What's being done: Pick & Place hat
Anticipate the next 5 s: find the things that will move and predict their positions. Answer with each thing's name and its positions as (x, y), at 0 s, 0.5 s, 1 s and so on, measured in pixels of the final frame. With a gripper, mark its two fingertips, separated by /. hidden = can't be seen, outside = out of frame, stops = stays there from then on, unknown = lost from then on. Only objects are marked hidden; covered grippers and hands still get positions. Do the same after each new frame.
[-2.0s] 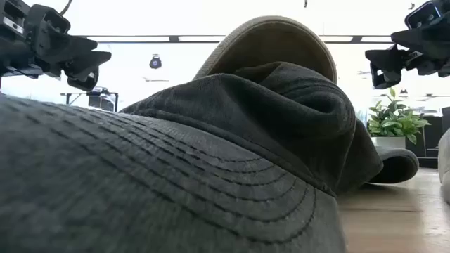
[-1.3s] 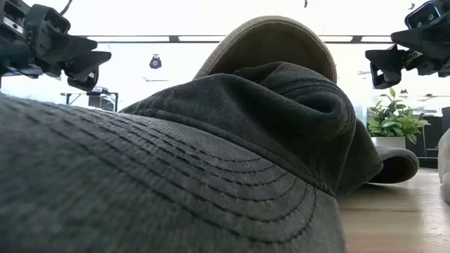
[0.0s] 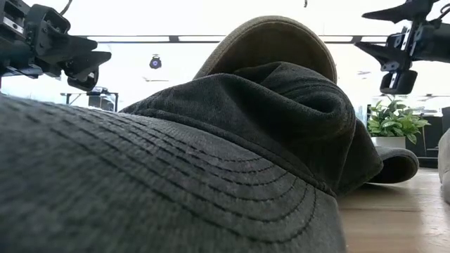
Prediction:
dark gray baseball cap: (193, 162) (193, 162) (193, 162) (174, 162) (190, 162) (209, 158) (230, 153) (250, 148) stops
dark gray baseball cap: (355, 160) (355, 160) (355, 160) (330, 159) (322, 158) hidden hidden hidden hidden hidden hidden
tan baseball cap: (266, 77) (266, 77) (266, 77) (253, 88) (252, 94) (273, 89) (299, 83) (326, 76) hidden hidden hidden
robot's left gripper: (108, 61)/(97, 53) (108, 61)/(97, 52) (108, 61)/(97, 53) (108, 61)/(97, 53) (108, 61)/(97, 53) (108, 61)/(97, 53) (108, 61)/(97, 53) (108, 61)/(97, 52) (107, 61)/(97, 49) (108, 58)/(106, 40) (110, 48)/(107, 30)
robot's right gripper: (361, 18)/(354, 43) (386, 27)/(407, 61) outside/(330, 40) (247, 47)/(270, 82) (265, 79)/(265, 80) outside (346, 10)/(346, 10) (335, 37)/(335, 37) (299, 94)/(301, 95) (296, 109)/(305, 112) (306, 60)/(318, 69)

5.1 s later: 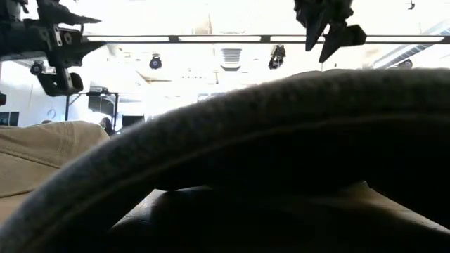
dark gray baseball cap: (250, 148) (250, 148) (249, 146) (246, 141) (244, 136) (238, 128) (227, 115) (225, 112) (214, 138) (211, 144) (211, 145)
tan baseball cap: (41, 167) (41, 167) (40, 167) (40, 167) (39, 167) (39, 167) hidden hidden hidden (120, 83) (235, 44)
robot's left gripper: (105, 49)/(103, 31) (73, 70)/(70, 59) outside outside outside (41, 67)/(34, 66) (57, 116)/(53, 118) (20, 170)/(11, 171) (5, 158)/outside (68, 83)/(63, 80) outside
robot's right gripper: (307, 52)/(318, 62) (308, 48)/(320, 60) (295, 1)/(304, 26) outside/(262, 5) (178, 26)/(208, 70) outside/(124, 56) (67, 20)/(112, 66) (44, 151)/(93, 189) (57, 95)/(92, 125) (122, 67)/(122, 67) outside

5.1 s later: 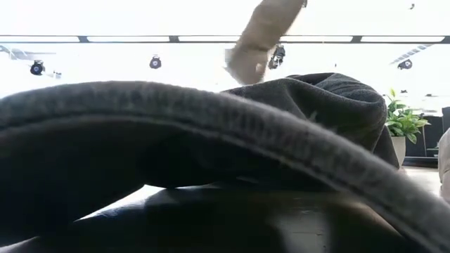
dark gray baseball cap: (211, 145) (210, 144) (208, 142) (207, 141) (207, 141) (207, 141) (186, 148) (124, 168) (130, 149) (132, 149) (140, 149)
dark gray baseball cap: hidden hidden hidden hidden hidden hidden hidden (276, 158) (240, 158) (242, 158) (246, 158)
tan baseball cap: (264, 34) hidden hidden hidden hidden hidden hidden (328, 123) stops
robot's left gripper: outside (92, 6)/outside (95, 7)/(94, 1) (97, 7)/(96, 0) (98, 5)/outside (91, 32)/(85, 22) outside outside outside outside (23, 136)/(33, 111)
robot's right gripper: outside (313, 20)/(313, 20) (312, 81)/(312, 81) (318, 109)/(321, 110) (306, 43)/(315, 51) outside/(372, 2) outside/(394, 61) (57, 135)/(100, 163) (42, 113)/(75, 136) (42, 115)/(75, 139) (28, 106)/(63, 133)

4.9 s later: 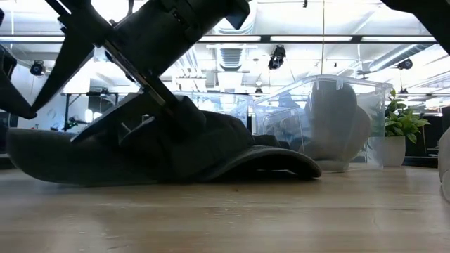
dark gray baseball cap: (139, 149) (144, 147) (148, 146) (144, 146) (120, 148) (117, 79) (149, 24) (162, 67) (174, 111) (170, 128) (161, 128)
clear plastic bin: (210, 129) (210, 129) (210, 129) (210, 129) (210, 129) (210, 129) (207, 129) (200, 129) (194, 129) (180, 129) (171, 129)
robot's left gripper: (20, 137)/(31, 113) (38, 150)/(47, 127) (62, 131)/(67, 107) (83, 119)/(88, 99) (73, 130)/(76, 124) outside outside (180, 60)/(180, 60) (196, 105)/(196, 105) (176, 100)/(176, 100) (152, 85)/(160, 83)
robot's right gripper: (35, 111)/(69, 137) (4, 87)/(41, 118) (100, 83)/(124, 98) (129, 136)/(148, 143) (137, 135)/(153, 141) (167, 11)/(179, 19) outside outside outside outside outside

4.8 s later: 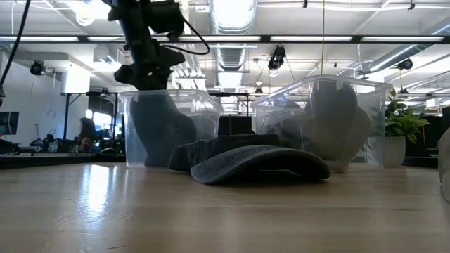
dark gray baseball cap: (247, 159) (247, 159) (247, 159) (183, 160) (118, 160) (116, 162) (107, 166) (102, 169) (104, 169) (111, 171) (105, 166)
robot's left gripper: (157, 101)/(164, 100) (158, 26)/(164, 16) (92, 50)/(93, 32) (57, 80)/(60, 58) (12, 128)/(19, 111) outside/(9, 108) (51, 163)/(65, 147) (74, 105)/(80, 84) outside outside outside
robot's right gripper: outside outside (281, 92)/(291, 97) (277, 174)/(290, 177) (141, 97)/(157, 111) (144, 153)/(158, 160) (54, 105)/(76, 124) (87, 65)/(107, 83) (117, 160)/(136, 172) (117, 177)/(137, 189) (97, 162)/(118, 176)

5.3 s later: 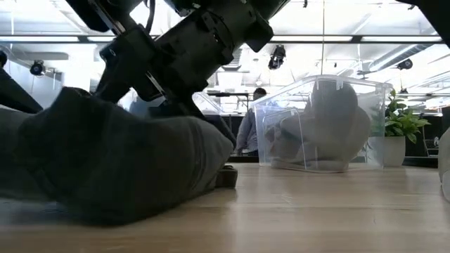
dark gray baseball cap: (161, 128) (161, 128) (161, 130) (159, 135) (149, 138) (143, 137) stops
dark gray baseball cap: (95, 160) (118, 44) (160, 44) (172, 105) (164, 128) (160, 124) stops
tan baseball cap: (447, 166) (447, 166) (447, 166) (447, 166) (447, 166) (446, 168) (406, 174) (316, 173) (220, 165) (185, 161) (232, 99)
clear plastic bin: (170, 129) (170, 129) (170, 129) (165, 129) (152, 128) (144, 128) stops
robot's left gripper: (26, 140)/(38, 110) outside outside (183, 84)/(183, 84) (173, 115)/(174, 114) (176, 85)/(178, 84) (159, 23)/(166, 12) (70, 41)/(86, 13) (55, 162)/(78, 136) (124, 124)/(135, 103) (165, 44)/(165, 44)
robot's right gripper: (71, 138)/(91, 156) (213, 25)/(223, 34) (265, 37)/(273, 42) (305, 48)/(313, 55) outside outside outside (239, 149)/(250, 166) (171, 136)/(181, 155) (126, 136)/(140, 155) (284, 40)/(296, 55)

